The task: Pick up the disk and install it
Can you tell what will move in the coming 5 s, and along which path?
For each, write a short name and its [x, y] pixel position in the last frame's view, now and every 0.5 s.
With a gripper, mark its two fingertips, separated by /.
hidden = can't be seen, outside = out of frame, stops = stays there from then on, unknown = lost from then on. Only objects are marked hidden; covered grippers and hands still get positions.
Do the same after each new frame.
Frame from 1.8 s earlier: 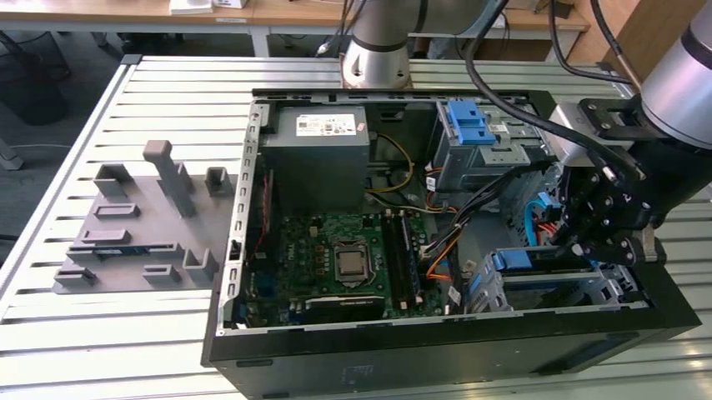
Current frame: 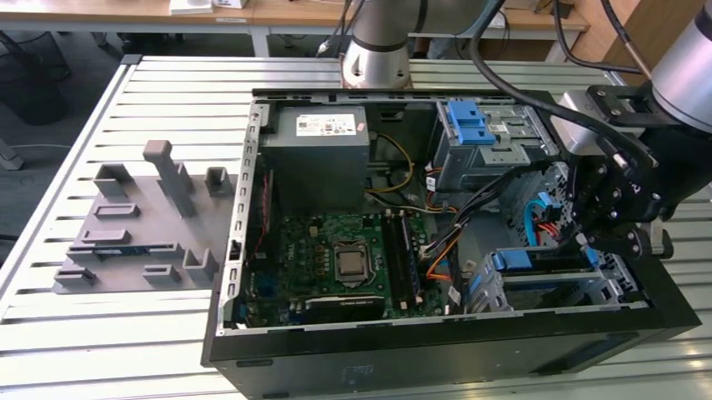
gripper: [569, 244]/[569, 244] [569, 244]/[570, 244] [568, 244]/[568, 244] [570, 241]/[570, 241] [568, 239]/[568, 240] [560, 239]/[560, 240] [565, 233]/[565, 233] [569, 225]/[569, 226] [568, 222]/[568, 222] [562, 213]/[563, 214] [559, 206]/[559, 206]

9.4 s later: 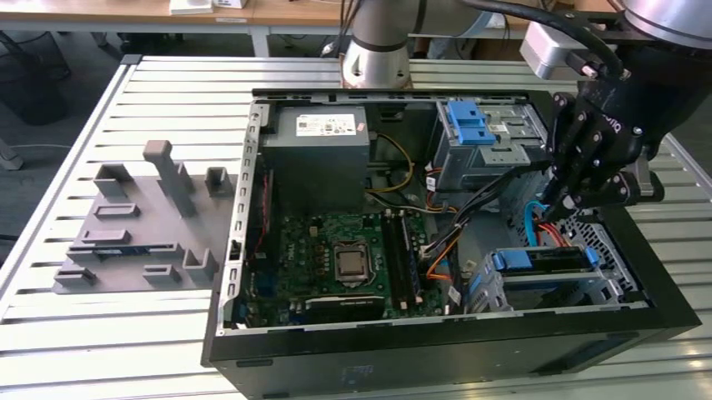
gripper: [551, 203]/[557, 215] [549, 207]/[556, 219] [548, 211]/[554, 223] [546, 215]/[553, 227] [547, 218]/[549, 223] [542, 214]/[544, 219] [542, 221]/[544, 226] [543, 227]/[545, 232] [543, 228]/[545, 233] [544, 233]/[546, 238] [545, 239]/[547, 245]

